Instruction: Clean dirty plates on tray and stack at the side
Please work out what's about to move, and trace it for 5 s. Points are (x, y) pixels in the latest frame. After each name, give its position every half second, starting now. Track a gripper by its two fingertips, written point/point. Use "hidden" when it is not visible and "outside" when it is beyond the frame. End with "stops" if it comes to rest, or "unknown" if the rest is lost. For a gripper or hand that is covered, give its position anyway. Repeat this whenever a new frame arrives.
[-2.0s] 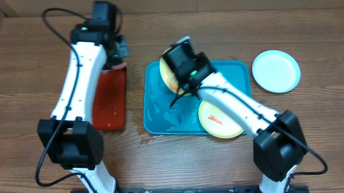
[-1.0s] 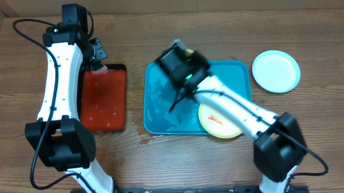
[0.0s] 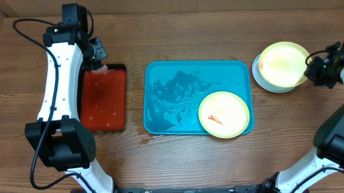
yellow plate: (284, 64) (276, 71) stops
yellow plate: (224, 115) (224, 115) (224, 115) (224, 115) (214, 106) (199, 96) (185, 89) (183, 89) stops
pink and green sponge: (98, 68) (98, 67) (99, 66) (100, 66) (102, 65) (127, 67) (167, 70) (180, 78) (172, 85) (173, 76) (174, 80)
robot's left gripper: (95, 60)/(96, 60) (95, 60)/(96, 60) (97, 59)/(98, 59) (98, 58)/(98, 58) (98, 58)/(98, 58) (111, 56)/(111, 56) (164, 64)/(164, 64) (183, 78)/(183, 78) (170, 86)/(170, 86) (178, 69)/(178, 69) (174, 81)/(174, 81)
robot's right gripper: (307, 75)/(307, 75) (285, 73)/(298, 83) (233, 87)/(246, 86) (232, 98)/(242, 94) (231, 97)/(231, 97) (216, 85)/(216, 85) (205, 86)/(205, 86) (205, 89)/(205, 89) stops

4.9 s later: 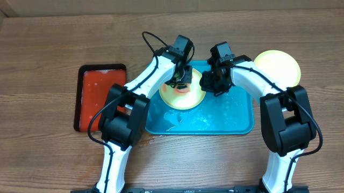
yellow plate: (182, 88) (188, 82) (185, 70) (180, 66) (192, 57) (235, 59) (252, 61) (257, 63) (268, 67) (275, 70) (277, 70)
pink and green sponge: (182, 85) (141, 62) (101, 69) (93, 72) (93, 72) (93, 72) (93, 72) (93, 72) (93, 72) (93, 72) (95, 85)
robot's left gripper: (181, 81)/(181, 81) (143, 59)/(143, 59) (95, 64)/(95, 64) (90, 68)/(90, 67) (90, 68)/(90, 68) (90, 67)/(90, 67) (90, 67)/(90, 67) (90, 67)/(90, 67) (90, 67)/(90, 67) (90, 67)/(90, 67) (90, 73)/(90, 73)
robot's right gripper: (205, 89)/(205, 89) (209, 84)/(209, 84) (199, 61)/(199, 61) (184, 55)/(184, 55) (212, 48)/(212, 48) (294, 58)/(294, 58) (288, 55)/(295, 58) (269, 67)/(276, 69) (279, 71)/(287, 73) (294, 75)/(302, 78) (285, 62)/(299, 67)

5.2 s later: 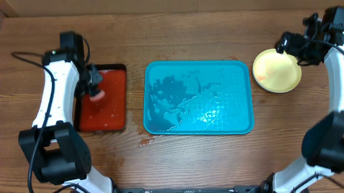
robot's left gripper: (92, 90)/(92, 90) (92, 95)/(99, 90) (85, 86)/(94, 80) (68, 93)/(93, 77) (75, 107)/(98, 90) (79, 110)/(102, 93) (84, 113)/(106, 97) (88, 117)/(109, 101) stops
robot's right gripper: (274, 45)/(298, 52) (249, 40)/(273, 43) (249, 43)/(276, 44) (258, 72)/(289, 71) (252, 83)/(280, 80) (250, 83)/(277, 81) (249, 87)/(276, 85) (241, 102)/(269, 94) (236, 116)/(263, 105) (243, 110)/(273, 103) (241, 112)/(270, 105)

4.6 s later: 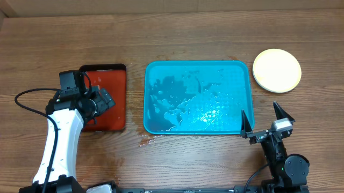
robot's left gripper: (88, 117)/(109, 101) (88, 117)/(109, 101) (88, 117)/(109, 101) (88, 118)/(109, 102) (99, 107)/(126, 103) (97, 111)/(126, 110) (97, 112)/(125, 112) stops

